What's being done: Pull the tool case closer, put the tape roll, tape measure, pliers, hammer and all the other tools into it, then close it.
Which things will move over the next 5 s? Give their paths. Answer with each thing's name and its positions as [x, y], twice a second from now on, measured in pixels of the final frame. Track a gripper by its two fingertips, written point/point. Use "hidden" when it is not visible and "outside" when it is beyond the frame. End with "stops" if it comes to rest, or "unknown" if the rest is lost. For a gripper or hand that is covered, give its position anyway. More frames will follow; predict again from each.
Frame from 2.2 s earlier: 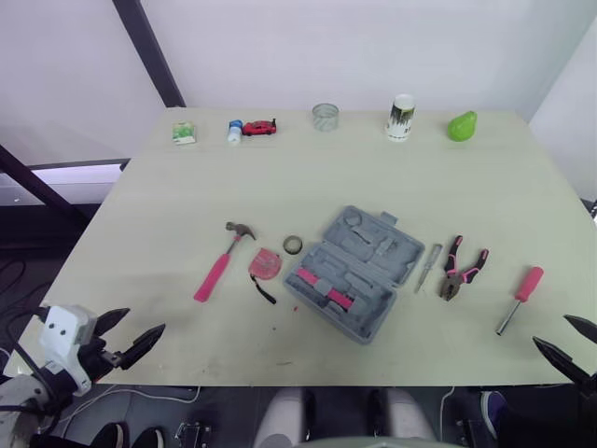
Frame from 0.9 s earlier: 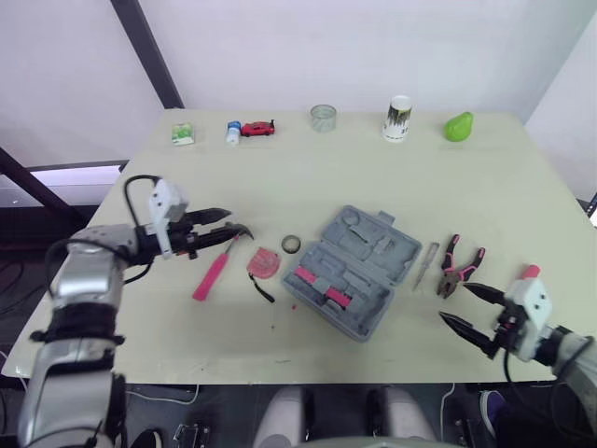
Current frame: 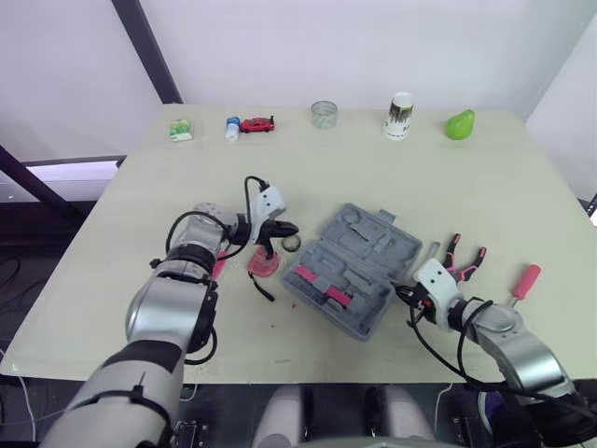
grey tool case: [354, 273] [345, 268] [346, 269] [346, 272] [345, 281] [349, 298] [353, 318] [349, 321] [342, 319] [342, 335] [343, 348]
black tape roll: [292, 245] [291, 243] hidden hidden hidden hidden [289, 261] [285, 262] [281, 262] [276, 266] [275, 268]
pink tape measure: [265, 264] [260, 264] [258, 264] [258, 264] [258, 264] [258, 264] [257, 265] [254, 264] [252, 262] stops
left gripper: [298, 228]/[299, 231] [304, 230]/[307, 233] [308, 234]/[312, 238] [309, 241]/[313, 245] [308, 252]/[312, 257] [307, 274]/[311, 279] [303, 305]/[306, 308] [298, 309]/[300, 312] [292, 307]/[295, 310] [287, 326]/[290, 328] [286, 339]/[289, 341]
right gripper: [394, 285]/[392, 287] [387, 277]/[385, 278] [387, 276]/[386, 279] [389, 277]/[387, 280] [392, 284]/[390, 286] [396, 296]/[395, 298] [399, 307]/[397, 309] [394, 308]/[392, 310] [387, 306]/[386, 309] [388, 318]/[386, 321] [390, 329]/[389, 331]

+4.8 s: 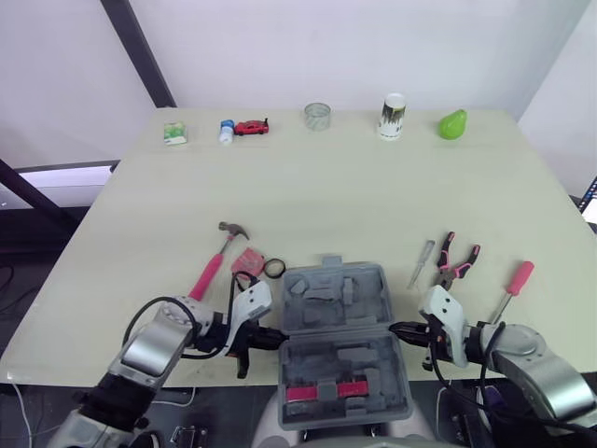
left gripper: [285, 336]/[288, 339] [286, 343]/[290, 345] [282, 329]/[285, 332] [286, 322]/[290, 325] [286, 321]/[290, 324] [278, 319]/[281, 323] [235, 303]/[239, 307] [186, 297]/[200, 305] [148, 303]/[179, 319] [177, 280]/[197, 314] [234, 253]/[229, 301]
right gripper: [389, 327]/[388, 329] [392, 332]/[390, 334] [386, 327]/[385, 329] [386, 326]/[385, 328] [385, 324]/[384, 327] [395, 321]/[394, 323] [441, 306]/[439, 309] [492, 299]/[480, 307] [530, 301]/[504, 318] [486, 278]/[466, 315] [427, 257]/[419, 309]

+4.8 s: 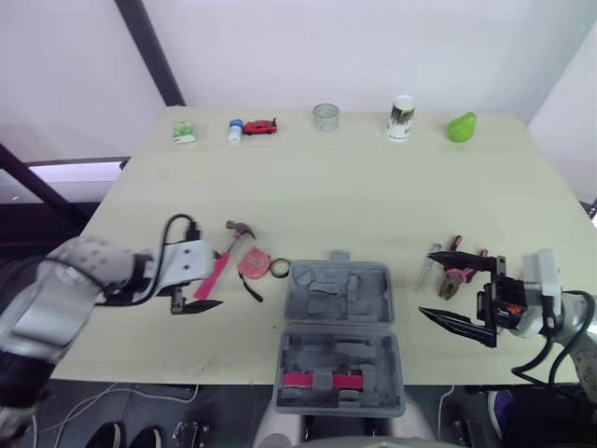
black tape roll: [277, 267] [277, 267] hidden hidden hidden hidden [299, 264] [303, 268] [307, 273] [306, 270] [306, 267]
left gripper: [221, 255]/[224, 302] [252, 251]/[238, 300] [273, 253]/[254, 296] [279, 259]/[266, 288] [281, 264]/[274, 277] [276, 262]/[272, 271] [297, 264]/[293, 272] [307, 269]/[304, 279] [312, 275]/[310, 286] [311, 271]/[308, 281] [311, 268]/[307, 278]
right gripper: [426, 255]/[418, 308] [428, 259]/[421, 310] [430, 264]/[423, 314] [431, 266]/[424, 315] [432, 266]/[424, 315] [430, 266]/[423, 316] [431, 264]/[425, 313] [436, 262]/[430, 311] [439, 260]/[434, 311] stops

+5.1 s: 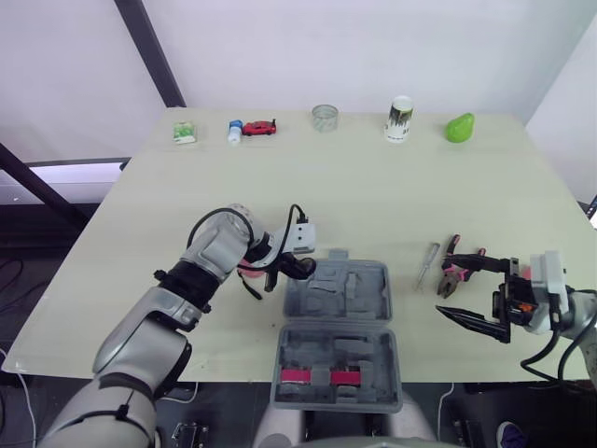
left gripper: [311, 268]/[307, 278] [306, 269]/[302, 279] [304, 273]/[299, 282] [307, 271]/[303, 281] [308, 263]/[306, 272] [309, 255]/[310, 264] [310, 254]/[312, 262] [316, 269]/[317, 278] [315, 268]/[317, 276] [243, 288]/[248, 293] [181, 306]/[192, 311]
right gripper: [442, 258]/[435, 306] [442, 258]/[435, 306] [442, 258]/[435, 306] [442, 258]/[435, 306] [440, 257]/[430, 304] [439, 257]/[426, 303] [438, 260]/[423, 304] [439, 266]/[423, 309] [438, 264]/[422, 307] [486, 287]/[461, 318] [530, 307]/[496, 329]

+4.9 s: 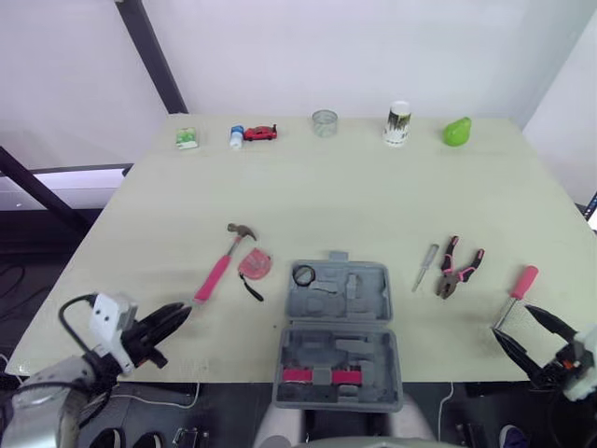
pink tape measure: [255, 265] [255, 265] [255, 265] [255, 265] [255, 265] [250, 284] [245, 304] [241, 323] [241, 342] stops
left gripper: [185, 303]/[193, 307] [166, 316]/[190, 326] [170, 317]/[199, 329] [207, 301]/[226, 308] [244, 285]/[254, 287] [242, 308]/[250, 310] [240, 331]/[247, 332] [233, 350]/[243, 360] [218, 366]/[241, 393] [223, 356]/[245, 390] [233, 341]/[250, 378]
right gripper: [524, 305]/[492, 328] [551, 316]/[516, 336] [549, 317]/[516, 341] [504, 306]/[480, 343] [459, 294]/[444, 344] [445, 298]/[438, 354] [430, 301]/[432, 363] [421, 302]/[427, 367] [421, 300]/[426, 364] [420, 297]/[424, 360] [418, 294]/[421, 356]

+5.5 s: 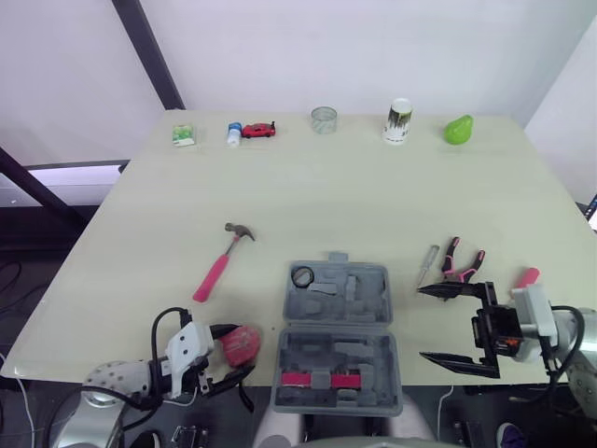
pink tape measure: [240, 345] [259, 309] [294, 273] [371, 252] [380, 258] [399, 283] [428, 332] [422, 338] stops
left gripper: [243, 326]/[256, 366] [262, 288]/[270, 330] [297, 253]/[299, 295] [375, 232]/[376, 274] [382, 236]/[381, 279] [362, 245]/[356, 296] [317, 274]/[303, 331] [309, 283]/[294, 343] [304, 280]/[289, 340] [299, 278]/[285, 339] [297, 276]/[283, 339]
right gripper: [417, 290]/[419, 353] [412, 274]/[411, 328] [404, 258]/[398, 299] [388, 248]/[373, 263] [386, 255]/[375, 258] [404, 280]/[396, 283] [432, 328]/[424, 331] [429, 333]/[420, 335] [433, 327]/[427, 337] [425, 320]/[430, 353] [421, 316]/[431, 362]

